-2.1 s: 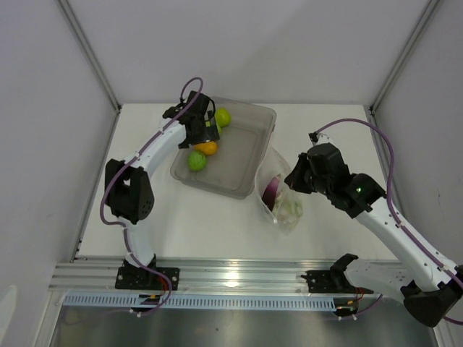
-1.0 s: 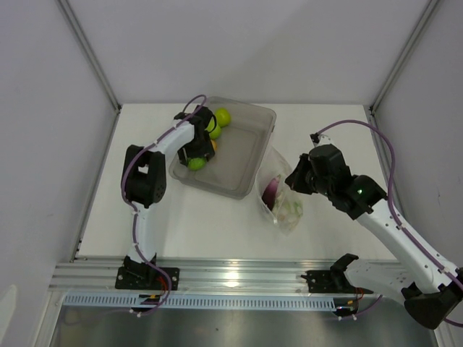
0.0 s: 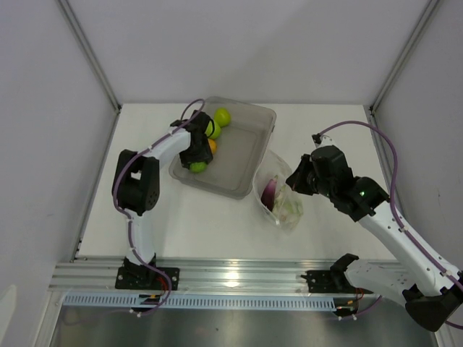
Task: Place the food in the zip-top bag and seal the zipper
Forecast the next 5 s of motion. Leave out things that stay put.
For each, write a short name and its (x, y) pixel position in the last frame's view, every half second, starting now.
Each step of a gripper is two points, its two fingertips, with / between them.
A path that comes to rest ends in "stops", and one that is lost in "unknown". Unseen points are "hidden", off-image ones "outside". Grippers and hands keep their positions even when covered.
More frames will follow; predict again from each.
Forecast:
clear zip-top bag: (278, 192) (278, 192) (275, 193) (273, 195) (272, 196) (272, 196) (271, 196) (269, 196) (269, 196) (271, 194) (273, 193)
bumpy green fruit: (198, 163) (219, 147) (254, 151) (265, 166) (268, 174) (269, 187) (273, 206) (274, 210) stops
robot's left gripper: (191, 168)/(206, 164) (212, 147)/(229, 145) (253, 161)/(263, 165) (264, 175)/(275, 180) (259, 180)/(272, 187) (255, 179)/(271, 188) (249, 174)/(268, 186) (208, 134)/(232, 135) (200, 123)/(225, 118) (198, 127)/(220, 123) (201, 141)/(221, 135)

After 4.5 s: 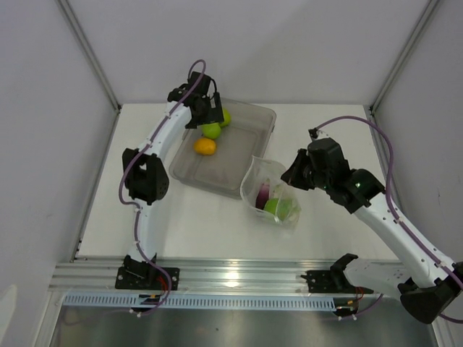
clear plastic bin: (224, 147) (224, 147) (224, 147) (221, 147) (218, 147) (216, 147) (217, 148) (221, 153) (225, 158) stops
orange mango: (205, 147) (205, 147) (205, 147) hidden hidden hidden hidden (199, 152) (203, 160) stops
green apple: (211, 129) (211, 129) (211, 129) (209, 129) (208, 128) (208, 127) (206, 127) (208, 134) (214, 143) stops
green pear: (222, 117) (222, 117) (222, 117) (221, 117) (219, 117) (218, 116) (218, 117) (219, 122) (219, 127) stops
robot's left gripper: (198, 127)/(220, 123) (201, 141)/(221, 135) (193, 151)/(213, 143) (194, 155)/(214, 146) (194, 163)/(209, 155) (197, 173)/(213, 164) (213, 186)/(230, 177) (231, 198)/(244, 190) (228, 192)/(246, 180) (193, 159)/(213, 146) (187, 162)/(207, 152)

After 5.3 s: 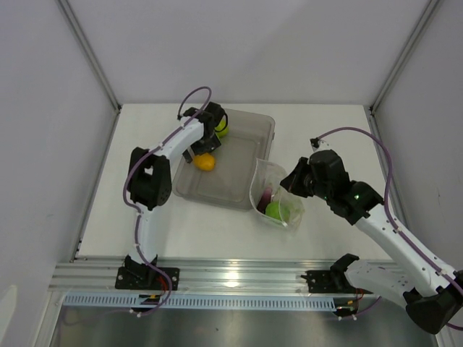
orange mango: (204, 161) (205, 162) (205, 163) (207, 164) (220, 154) (237, 149) (250, 168) (259, 179) (264, 189) (268, 194) (276, 189)
pale green cabbage: (289, 207) (289, 207) (289, 207) (289, 207) (289, 207) (289, 207) (289, 209) (288, 209) (288, 212) (289, 215) (290, 217)
robot's left gripper: (189, 162)/(208, 152) (191, 164)/(210, 155) (195, 166)/(211, 158) (198, 167)/(211, 161) (213, 156)/(229, 151) (237, 150)/(250, 150) (255, 166)/(263, 172) (263, 177)/(272, 182) (259, 182)/(272, 185) (257, 179)/(277, 184) (248, 154)/(269, 161)

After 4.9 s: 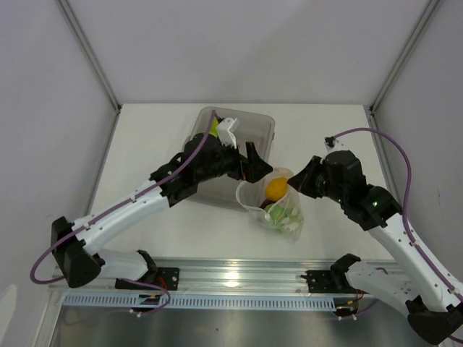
green apple: hidden (209, 142) (209, 142) (209, 142) (209, 142) (209, 142) (209, 148) (208, 160) (209, 164) (211, 169) (212, 178)
robot's left gripper: (251, 162)/(272, 168) (216, 118)/(241, 114) (211, 117)/(236, 118) (207, 112)/(230, 117) (210, 117)/(232, 122) (209, 125)/(230, 125) (205, 136)/(226, 135) (200, 154)/(221, 153) (203, 155)/(225, 154) (197, 163)/(220, 163) (199, 170)/(222, 170)
robot's right gripper: (289, 180)/(289, 180) (291, 183)/(291, 183) (290, 184)/(290, 184) (286, 188)/(286, 188) (284, 189)/(284, 189) (284, 190)/(284, 190) (285, 190)/(285, 190) stops

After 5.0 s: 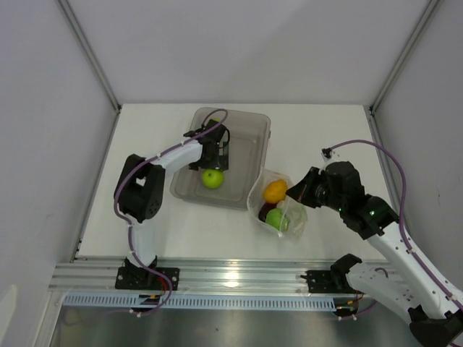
green apple: (212, 178) (213, 183) (212, 183) (215, 180) (224, 172) (244, 172) (265, 175) (262, 204) (258, 203) (258, 203) (263, 199)
robot's left gripper: (199, 169)/(222, 169) (203, 178)/(226, 179) (203, 183)/(225, 185) (206, 185)/(225, 186) (217, 163)/(235, 168) (247, 177)/(260, 188) (262, 173)/(278, 183) (262, 173)/(281, 185) (236, 145)/(259, 152) (217, 113)/(241, 117) (213, 105)/(233, 104)

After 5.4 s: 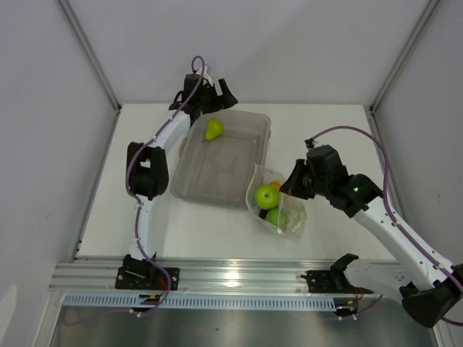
green pear: (214, 129) (214, 129) (217, 135) (219, 137) (221, 139) (221, 138) (220, 139) (220, 139) (221, 138) (225, 141) (229, 145)
robot's left gripper: (219, 107)/(236, 102) (215, 111)/(229, 99) (211, 119)/(225, 106) (213, 137)/(231, 127) (209, 139)/(228, 130) (212, 131)/(232, 124) (211, 136)/(231, 130) (212, 141)/(230, 134) (214, 140)/(229, 135) stops

